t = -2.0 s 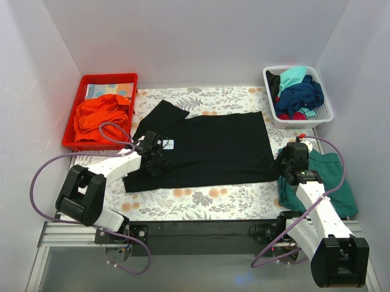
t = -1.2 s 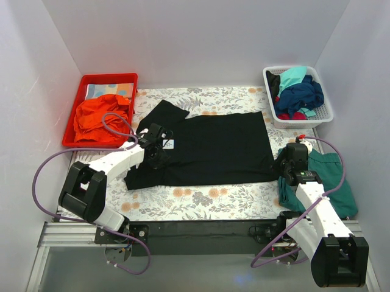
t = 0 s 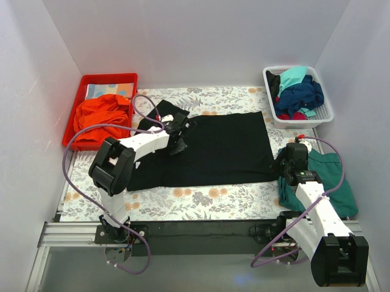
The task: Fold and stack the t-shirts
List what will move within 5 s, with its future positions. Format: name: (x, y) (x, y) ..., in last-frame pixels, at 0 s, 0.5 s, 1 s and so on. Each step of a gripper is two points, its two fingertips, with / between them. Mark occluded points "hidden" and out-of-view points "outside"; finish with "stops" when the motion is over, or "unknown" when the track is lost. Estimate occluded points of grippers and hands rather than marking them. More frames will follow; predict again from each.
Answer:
black t-shirt: (201, 148) (201, 148) (201, 148) (199, 150) (197, 158) stops
robot's left gripper: (177, 152)/(179, 152) (161, 143)/(170, 138) (148, 177)/(156, 171) (147, 180)/(153, 172) (141, 192)/(147, 184) (142, 164)/(148, 157) (152, 111)/(160, 105) (149, 112)/(156, 107) (148, 112)/(156, 108) (150, 114)/(157, 112) (154, 114)/(158, 113)
robot's right gripper: (272, 164)/(275, 166) (270, 163)/(274, 166) (257, 168)/(262, 170) (255, 163)/(259, 164) (265, 180)/(267, 182) (271, 172)/(275, 174) (261, 140)/(265, 142) (254, 140)/(257, 142) (254, 141)/(257, 142) (253, 142)/(255, 143) (253, 145)/(255, 146)

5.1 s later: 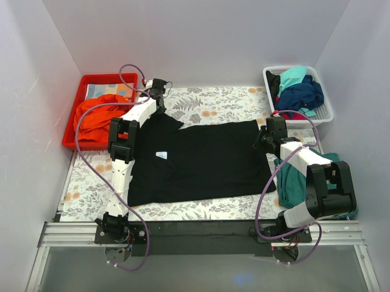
black t-shirt: (197, 161) (197, 161) (197, 161) (197, 161) (197, 161) (197, 161) (196, 160) (196, 160) (195, 160) (196, 168) (196, 171)
robot's left gripper: (154, 114)/(158, 113) (153, 115)/(154, 115) (151, 118)/(152, 118) (150, 114)/(151, 113) (150, 113)/(151, 113) (150, 113)/(151, 113) (150, 110)/(151, 110) (146, 100)/(147, 99) (140, 113)/(141, 112) (134, 128)/(135, 128) (131, 157)/(132, 156)
robot's right gripper: (253, 145)/(255, 146) (254, 140)/(256, 141) (252, 123)/(257, 124) (253, 117)/(257, 118) (253, 121)/(260, 123) (258, 125)/(259, 125) (260, 126)/(260, 126) (265, 113)/(265, 113) (268, 131)/(268, 131) (270, 148)/(270, 148) (271, 161)/(271, 161)

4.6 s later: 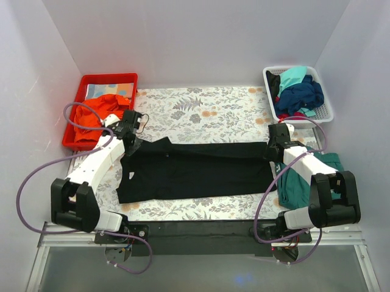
black t-shirt: (196, 171) (196, 171) (196, 172) (197, 173) (198, 175) (199, 177) (199, 178) (199, 178) (202, 167) (206, 152) (210, 131)
robot's left gripper: (132, 149)/(133, 149) (131, 170)/(134, 166) (132, 171)/(136, 166) (147, 152)/(152, 148) (151, 163)/(156, 159) (156, 174)/(162, 170) (162, 191)/(168, 188) (151, 185)/(157, 181) (147, 182)/(152, 178) (160, 140)/(165, 136) (166, 104)/(170, 101)
robot's right gripper: (271, 158)/(271, 158) (270, 166)/(272, 166) (269, 161)/(274, 163) (261, 156)/(264, 157) (260, 156)/(263, 157) (260, 156)/(262, 157) (260, 156)/(262, 157) (256, 158)/(259, 159) (254, 157)/(256, 158) (252, 148)/(255, 148) (245, 145)/(247, 145)

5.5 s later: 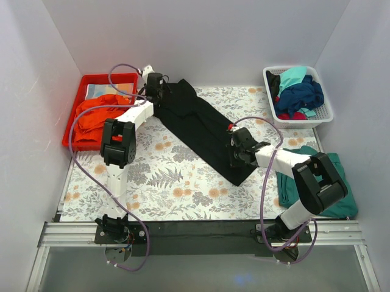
black t-shirt: (206, 132) (201, 133) (182, 136) (184, 137) (184, 137) (184, 137) (184, 137) (184, 137) (185, 142) (187, 147) (188, 149)
robot's left gripper: (162, 93)/(168, 90) (158, 88)/(164, 84) (160, 101)/(167, 97) (159, 111)/(166, 106) (163, 176)/(169, 170) (169, 193)/(176, 189) (176, 190)/(183, 186) (180, 195)/(186, 192) (175, 198)/(176, 198) (169, 204)/(169, 203) (160, 208)/(168, 205)
robot's right gripper: (230, 164)/(233, 163) (222, 168)/(224, 168) (181, 174)/(183, 173) (192, 166)/(203, 162) (232, 163)/(243, 163) (225, 169)/(235, 168) (224, 174)/(231, 173) (225, 174)/(230, 173) (229, 178)/(229, 178) (232, 193)/(232, 193) (223, 193)/(229, 193)

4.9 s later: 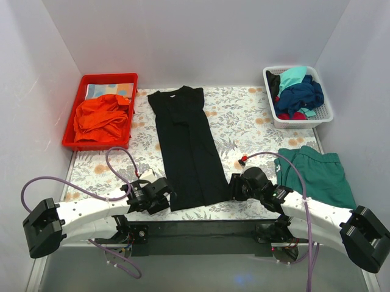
black t-shirt: (188, 149) (188, 149) (188, 149) (188, 150) (187, 148) (184, 131) (184, 128) (183, 127) (183, 126) stops
robot's left gripper: (161, 208)/(167, 205) (165, 207)/(173, 203) (176, 205)/(181, 203) (170, 208)/(171, 207) (169, 194)/(170, 193) (167, 162)/(168, 161) (162, 142)/(163, 141) (163, 133)/(165, 131) (159, 129)/(167, 123) (164, 145)/(169, 141) (166, 131)/(171, 128)
robot's right gripper: (223, 193)/(229, 193) (222, 191)/(228, 191) (223, 191)/(228, 190) (225, 194)/(225, 194) (224, 192)/(224, 192) (217, 152)/(217, 152) (211, 135)/(211, 135) (205, 127)/(209, 126) (202, 126)/(210, 124) (197, 145)/(203, 142) (193, 127)/(199, 125)

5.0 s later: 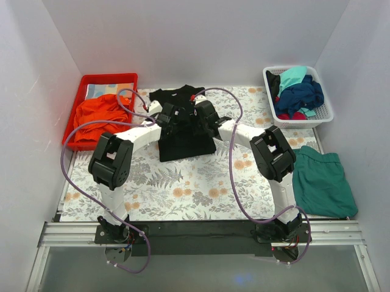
black t-shirt: (183, 123) (183, 123) (183, 123) (183, 123) (183, 124) (182, 124) (183, 132) (185, 141) (185, 147) (184, 150) (182, 150)
robot's left gripper: (166, 134)/(172, 130) (160, 114)/(165, 111) (149, 134)/(157, 128) (153, 158)/(162, 152) (156, 161)/(164, 155) (162, 159)/(165, 157) (160, 167)/(160, 166) (157, 170)/(158, 170) (153, 177)/(154, 176) (151, 176)/(151, 175) (148, 172)/(149, 171)
robot's right gripper: (193, 129)/(199, 127) (200, 106)/(206, 104) (213, 136)/(225, 133) (208, 150)/(219, 147) (207, 150)/(215, 147) (210, 150)/(210, 150) (213, 159)/(213, 159) (213, 168)/(213, 168) (213, 178)/(213, 178) stops

